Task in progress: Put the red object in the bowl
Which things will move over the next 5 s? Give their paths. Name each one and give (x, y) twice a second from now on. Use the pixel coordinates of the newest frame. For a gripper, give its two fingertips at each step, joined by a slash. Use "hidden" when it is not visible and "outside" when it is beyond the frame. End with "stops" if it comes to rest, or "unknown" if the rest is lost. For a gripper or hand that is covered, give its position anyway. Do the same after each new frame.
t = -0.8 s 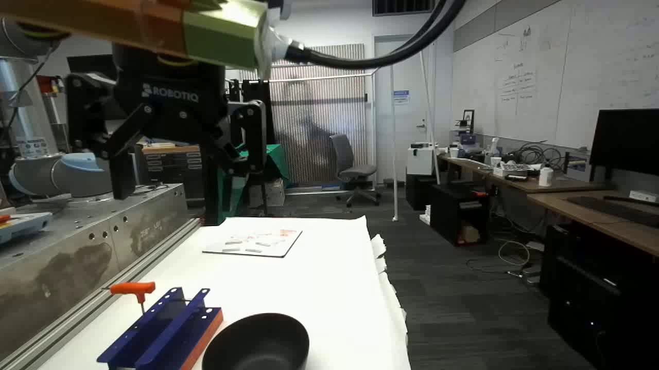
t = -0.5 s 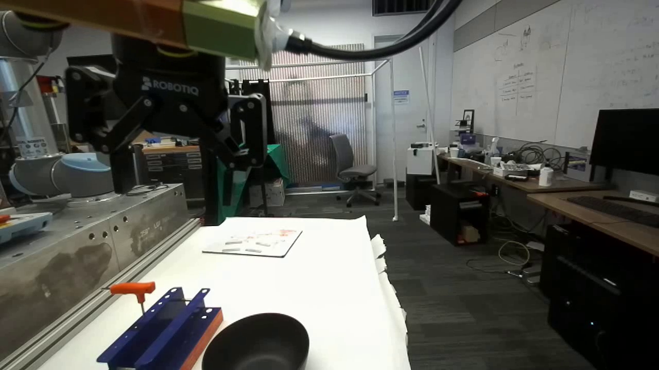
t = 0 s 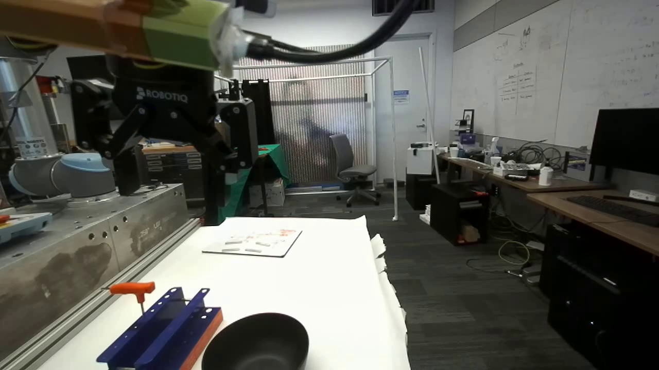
red T-handle hex key: (134, 294) (134, 294) (134, 294) (134, 294) (134, 294) (134, 293) (132, 276) (131, 259) (132, 236) (190, 225) (236, 269)
gripper: (223, 206)/(136, 196) (178, 234)/(120, 233) (161, 259)/(130, 255) (172, 267)/(159, 253) (157, 300)/(152, 282) (146, 310)/(147, 296) (137, 304)/(138, 300) (138, 286)/(138, 282) (144, 245)/(144, 241) (201, 231)/(200, 228) (254, 277)/(252, 274)

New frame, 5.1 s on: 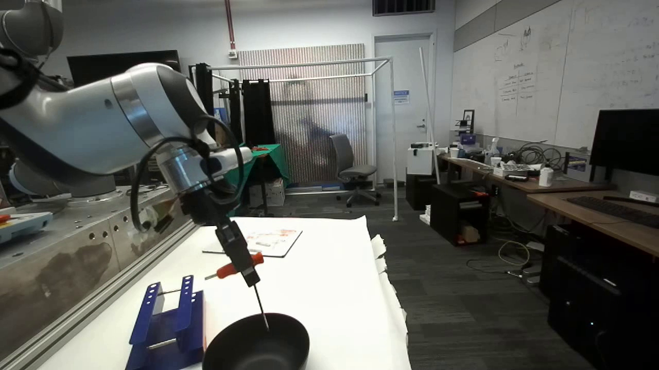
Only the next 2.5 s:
red T-handle hex key: (242, 275) (251, 313) (242, 329) (229, 335) stops
gripper: (255, 285)/(253, 282) (267, 325)/(265, 322) (265, 336)/(259, 328) (258, 330)/(246, 318) (252, 292)/(233, 278) (225, 271)/(198, 253)

